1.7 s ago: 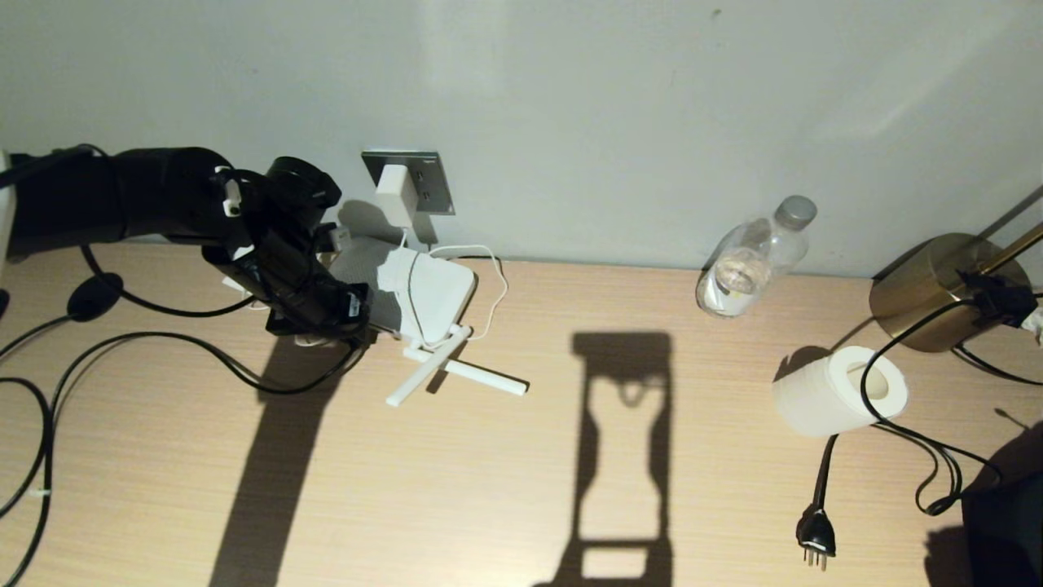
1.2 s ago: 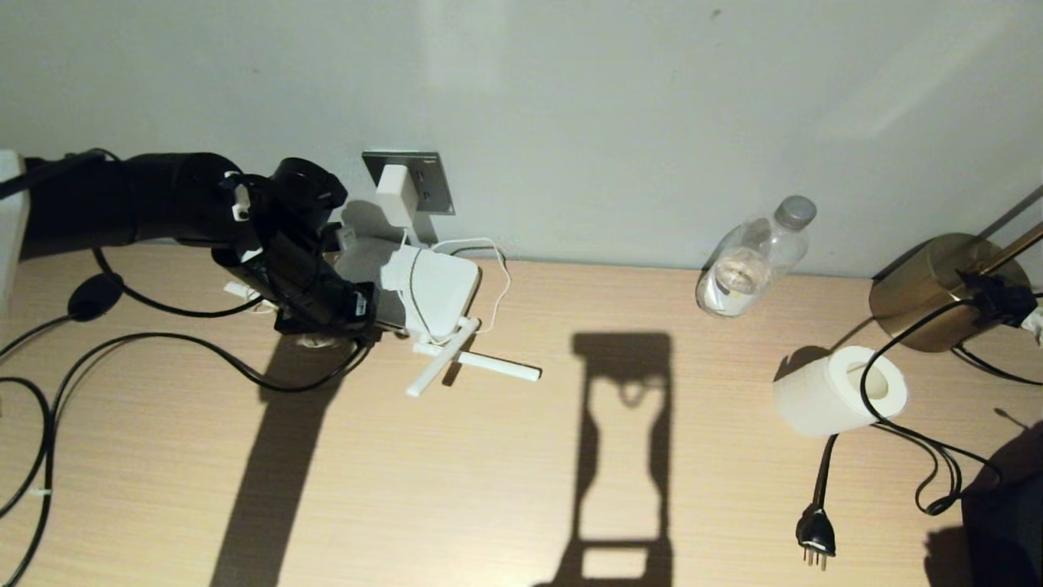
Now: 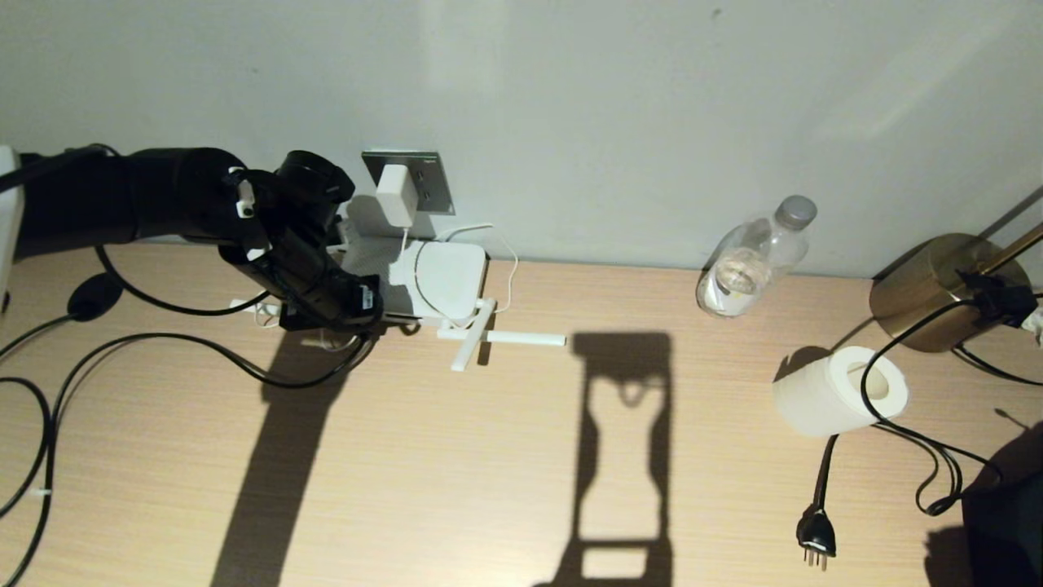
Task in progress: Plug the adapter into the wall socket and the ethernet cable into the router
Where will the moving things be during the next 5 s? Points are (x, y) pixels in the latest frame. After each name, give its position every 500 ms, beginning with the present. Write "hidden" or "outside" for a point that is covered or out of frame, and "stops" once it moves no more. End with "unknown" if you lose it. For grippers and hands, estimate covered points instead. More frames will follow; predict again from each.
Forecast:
robot's left gripper: (356, 326) (356, 332) (360, 332) (368, 328) (371, 336) (377, 334) stops

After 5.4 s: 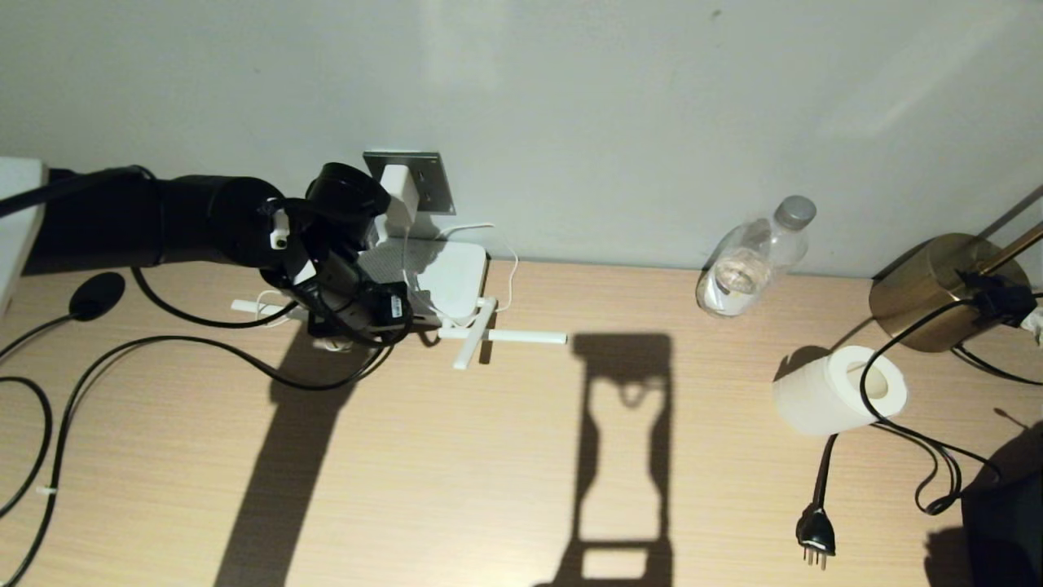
robot's left gripper: (377, 327) (375, 332) (373, 337) (380, 331) (377, 327) (351, 346) (364, 350) (373, 348) (353, 345) (364, 338) (374, 335)

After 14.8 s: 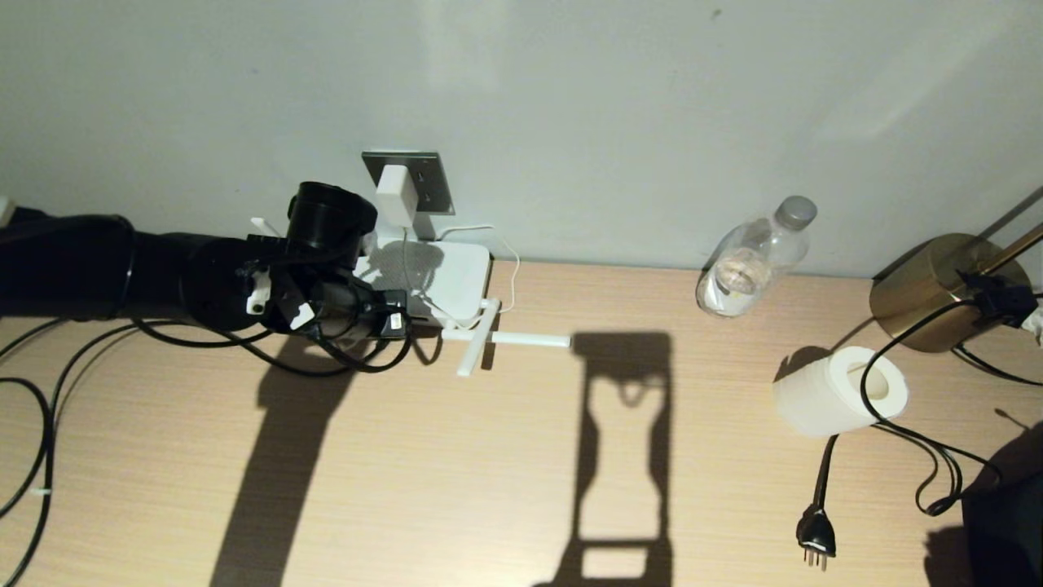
robot's left gripper: (374, 324) (372, 321) (371, 336) (374, 339) (381, 345) (382, 352) (380, 355) (379, 358) stops

